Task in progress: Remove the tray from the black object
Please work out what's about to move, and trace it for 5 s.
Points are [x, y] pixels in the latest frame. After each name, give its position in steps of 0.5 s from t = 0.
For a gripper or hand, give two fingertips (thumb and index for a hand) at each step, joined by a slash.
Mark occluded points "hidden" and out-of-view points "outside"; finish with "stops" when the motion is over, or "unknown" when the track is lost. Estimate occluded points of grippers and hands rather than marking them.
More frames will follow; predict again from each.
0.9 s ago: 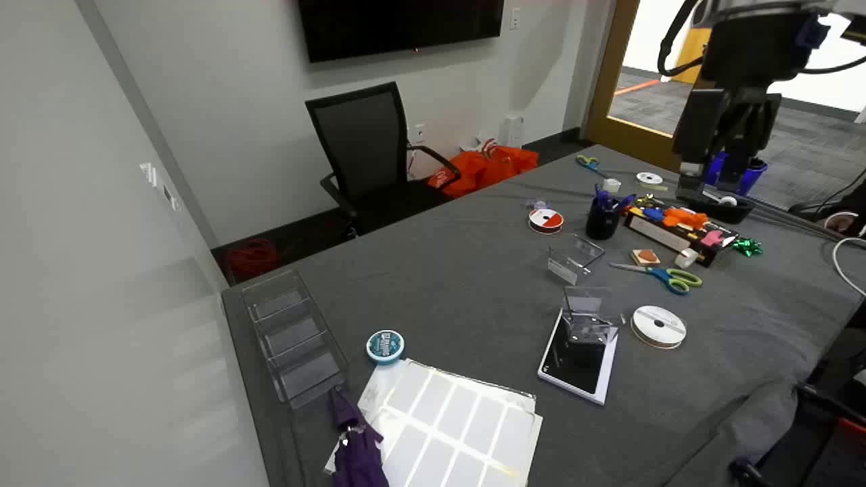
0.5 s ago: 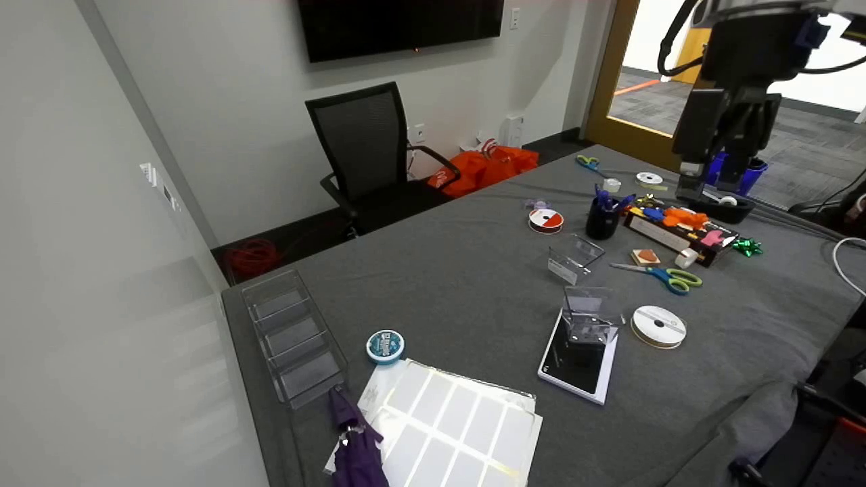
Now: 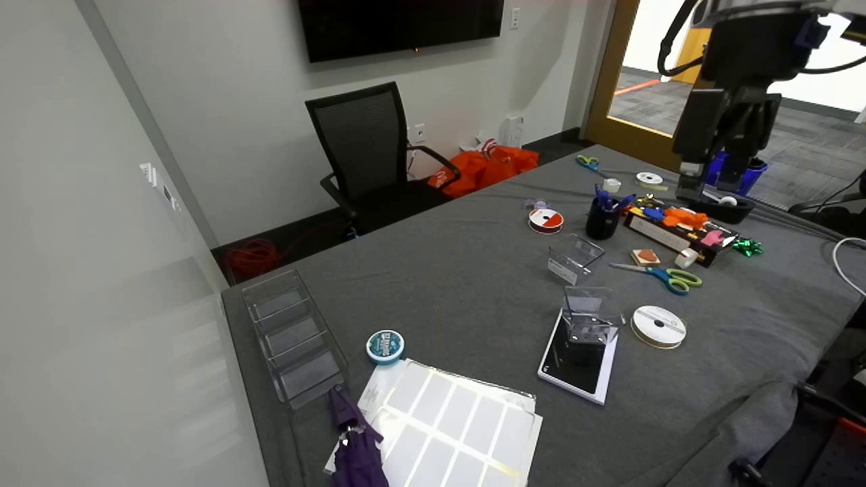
clear plastic tray: [590, 315] [590, 315] [590, 315] [590, 315] [590, 315] [590, 315] [590, 315] [590, 315] [590, 315] [587, 315] [559, 297]
gripper: [722, 186]/[687, 195] [687, 183]/[650, 188] [630, 199]/[590, 200] [637, 221]/[594, 225] [641, 238]/[596, 243] [640, 238]/[595, 243] [643, 264]/[600, 270] [636, 290]/[595, 297] [622, 305]/[599, 309] [604, 302]/[601, 302] [577, 292]/[576, 292]

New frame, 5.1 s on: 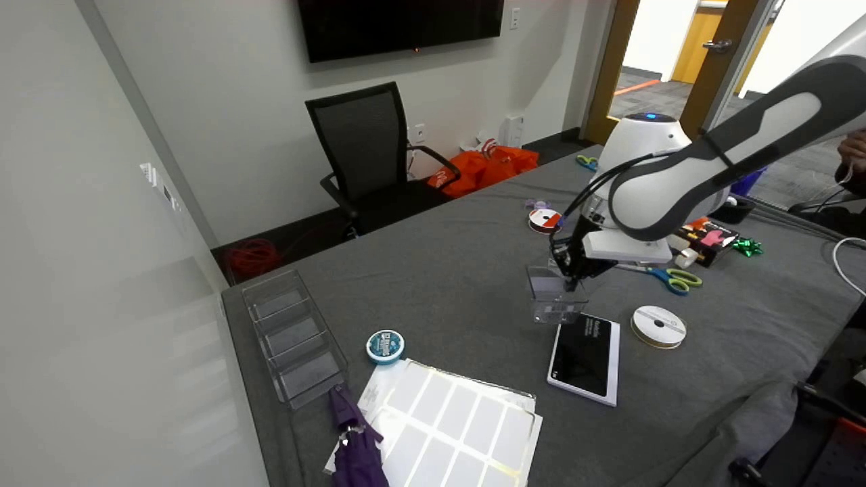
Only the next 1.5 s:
clear plastic tray: [555, 295] [512, 256] [508, 273] [509, 277]
human hand: [859, 134]/[846, 138] [822, 153]/[800, 151] [821, 162]/[798, 163] [853, 136]/[838, 138]
gripper: [572, 288]/[570, 288] [533, 254]/[532, 254] [533, 268]/[531, 267] [535, 272]/[523, 267]

